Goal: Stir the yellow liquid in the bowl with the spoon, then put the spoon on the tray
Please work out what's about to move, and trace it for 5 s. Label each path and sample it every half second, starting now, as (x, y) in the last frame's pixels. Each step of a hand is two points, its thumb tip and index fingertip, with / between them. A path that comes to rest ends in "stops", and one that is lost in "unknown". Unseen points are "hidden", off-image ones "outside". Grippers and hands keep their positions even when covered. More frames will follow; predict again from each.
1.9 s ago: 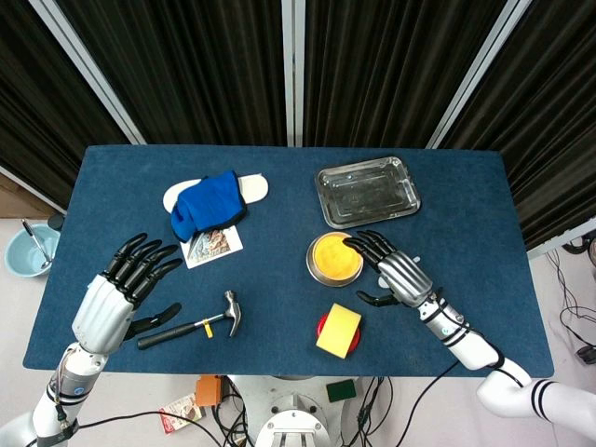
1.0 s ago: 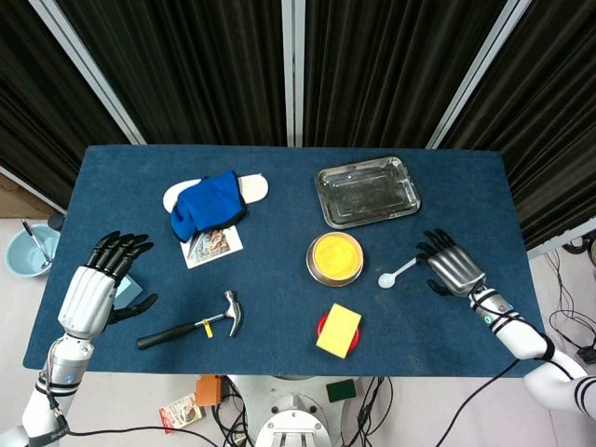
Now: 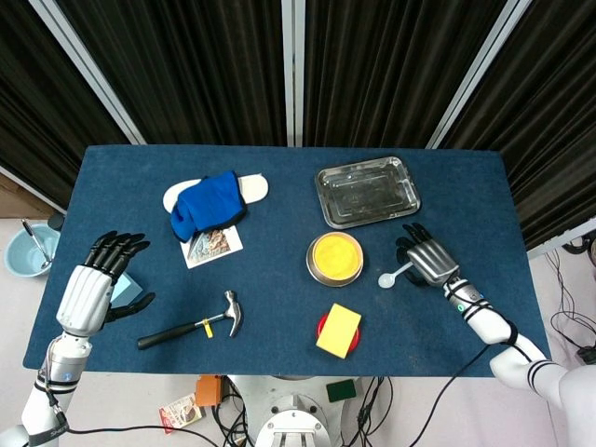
white plastic spoon: (398, 274) (396, 272) (400, 264) (385, 249) (345, 252) (342, 256) stops
left robot hand: (154, 294)/(150, 243) (154, 294)/(150, 243) (153, 294)/(149, 242) (149, 296)/(144, 244) (140, 299)/(132, 247) (135, 300)/(126, 248) (137, 300)/(128, 248) (134, 300)/(124, 248) stops
right robot hand: (406, 271)/(399, 256) (406, 270)/(401, 257) (410, 264)/(406, 251) (398, 250)/(393, 237) (359, 256)/(355, 240) (353, 263)/(344, 241) (357, 250)/(346, 234) (352, 252)/(339, 236) stops

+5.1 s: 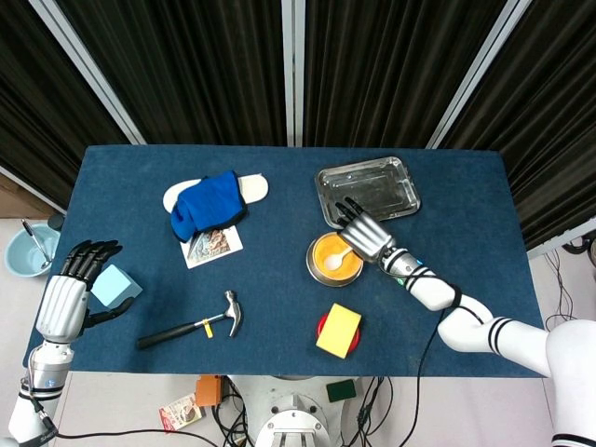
white plastic spoon: (341, 256) (342, 253) (345, 245) (348, 234) (343, 235) (343, 239) (345, 238) (347, 230) (342, 224) (338, 232) (337, 239)
right robot hand: (354, 250)/(340, 234) (355, 248)/(341, 232) (357, 240)/(344, 226) (355, 232)/(344, 221) (351, 233)/(338, 223) (351, 237)/(337, 225) (355, 237)/(342, 223) (357, 228)/(344, 218) (351, 223)/(337, 220) (345, 231)/(330, 227) (345, 238)/(331, 229)

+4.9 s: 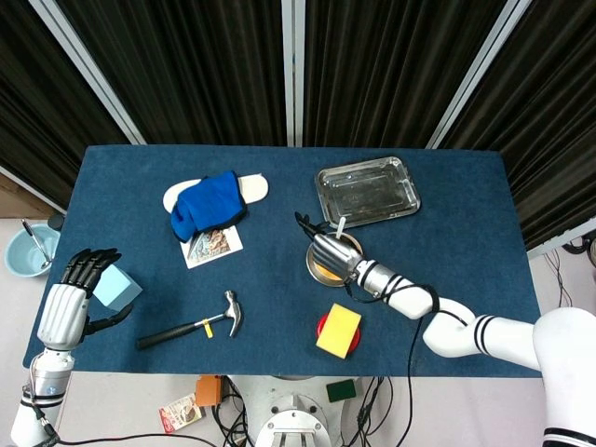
white plastic spoon: (336, 238) (341, 240) (345, 235) (344, 227) (333, 226) (337, 223) (338, 227) (334, 230) (342, 232) (352, 219) (355, 204)
right robot hand: (344, 237)/(329, 230) (350, 239)/(336, 226) (356, 234)/(343, 219) (353, 226)/(339, 216) (342, 225)/(328, 223) (345, 221)/(332, 220) (346, 224)/(333, 221) (343, 228)/(333, 223) (351, 231)/(342, 225) (363, 217)/(355, 207) (371, 200)/(361, 188)

